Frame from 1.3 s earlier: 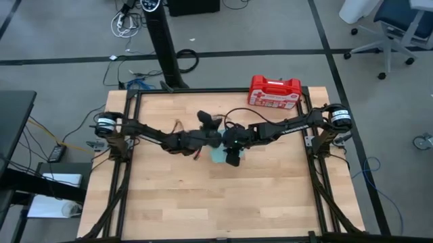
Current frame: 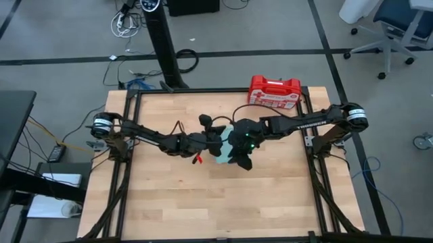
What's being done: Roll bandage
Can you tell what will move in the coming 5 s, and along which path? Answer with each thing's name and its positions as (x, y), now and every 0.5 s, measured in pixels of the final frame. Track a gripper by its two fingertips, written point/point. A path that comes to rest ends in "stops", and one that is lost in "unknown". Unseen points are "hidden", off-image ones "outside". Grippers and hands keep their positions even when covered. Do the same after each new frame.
robot's left gripper: (225, 125)/(225, 125) (227, 143)/(227, 143) (226, 141)/(226, 141) (225, 140)/(225, 140) (225, 140)/(225, 140) (225, 140)/(225, 140) (221, 139)/(221, 139) stops
robot's right gripper: (229, 162)/(229, 157) (231, 174)/(229, 171) (231, 167)/(229, 165) (231, 158)/(230, 158) (227, 154)/(227, 154) (223, 158)/(222, 160) (228, 156)/(226, 159) (229, 158)/(228, 161) (231, 151)/(230, 154) (230, 154)/(230, 156) (234, 146)/(230, 149)

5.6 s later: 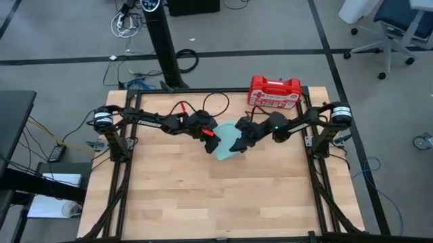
robot's right gripper: (232, 148)/(230, 151) (226, 151)/(226, 153) (226, 151)/(224, 153) (226, 151)/(224, 154) (229, 128)/(227, 131) (229, 123)/(227, 126) (229, 120)/(227, 123) (224, 128)/(223, 131) (222, 124)/(221, 127) (225, 126)/(224, 130) (230, 141)/(230, 144)

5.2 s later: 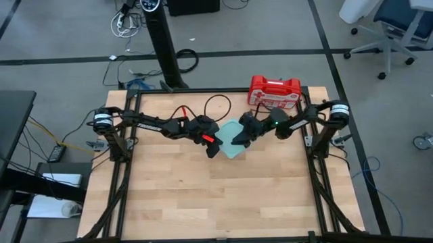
teal lidded container: (232, 139) (232, 139) (230, 136) (229, 136) (229, 136) (229, 137) (229, 137) (229, 137) (227, 147) (225, 158) (225, 157)
robot's left gripper: (223, 143)/(223, 143) (222, 143)/(222, 143) (223, 143)/(223, 143) (222, 144)/(222, 144) (223, 140)/(223, 140) (223, 115)/(223, 115) (227, 121)/(227, 121) (222, 126)/(222, 127) (217, 138)/(217, 138) (222, 147)/(222, 147) (214, 155)/(214, 155)
robot's right gripper: (234, 140)/(232, 143) (232, 145)/(231, 148) (234, 143)/(232, 146) (233, 145)/(231, 147) (236, 150)/(232, 152) (234, 149)/(230, 147) (240, 164)/(235, 162) (237, 157)/(233, 157) (229, 155)/(228, 157) (230, 169)/(229, 171) (225, 172)/(224, 173)

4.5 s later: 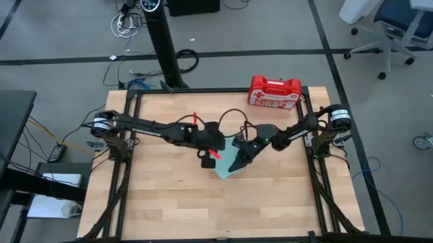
robot's left gripper: (222, 147)/(222, 147) (214, 155)/(214, 155) (207, 156)/(207, 156) (207, 158)/(207, 158) (209, 166)/(209, 166) (216, 161)/(216, 161) (218, 152)/(218, 152) (216, 155)/(216, 155) stops
robot's right gripper: (230, 169)/(229, 171) (225, 172)/(224, 173) (219, 179)/(220, 180) (220, 168)/(222, 169) (224, 157)/(224, 157) (225, 174)/(224, 176) (220, 178)/(221, 178) (218, 183)/(218, 184) (220, 181)/(218, 184) (220, 176)/(219, 178) (227, 176)/(223, 178)

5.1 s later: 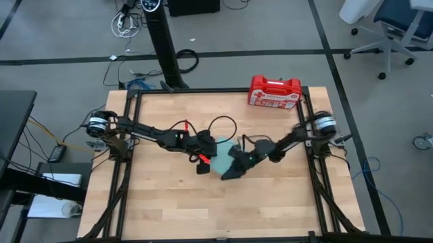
robot's left gripper: (215, 157)/(215, 157) (215, 158)/(215, 158) (215, 158)/(215, 158) (217, 161)/(217, 161) (215, 160)/(215, 160) (211, 160)/(211, 160) (211, 165)/(211, 165) (215, 167)/(215, 167) (214, 154)/(214, 154) stops
robot's right gripper: (222, 177)/(221, 179) (226, 177)/(224, 179) (228, 166)/(227, 168) (231, 153)/(230, 156) (240, 171)/(240, 174) (236, 167)/(236, 170) (227, 149)/(227, 151) (232, 146)/(231, 149) (234, 172)/(234, 174) (234, 182)/(235, 184) (227, 179)/(229, 181)

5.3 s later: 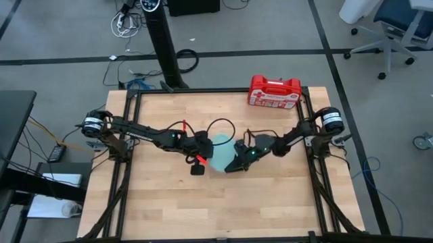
robot's left gripper: (212, 158)/(212, 158) (212, 154)/(212, 154) (216, 149)/(216, 149) (214, 146)/(214, 146) (212, 148)/(212, 148) stops
robot's right gripper: (225, 172)/(226, 173) (228, 156)/(226, 159) (228, 144)/(227, 147) (229, 144)/(227, 147) (227, 144)/(226, 146) (220, 146)/(219, 148) (221, 144)/(219, 146) (225, 142)/(223, 145) (225, 145)/(224, 148) (225, 146)/(226, 148) (233, 143)/(229, 146)

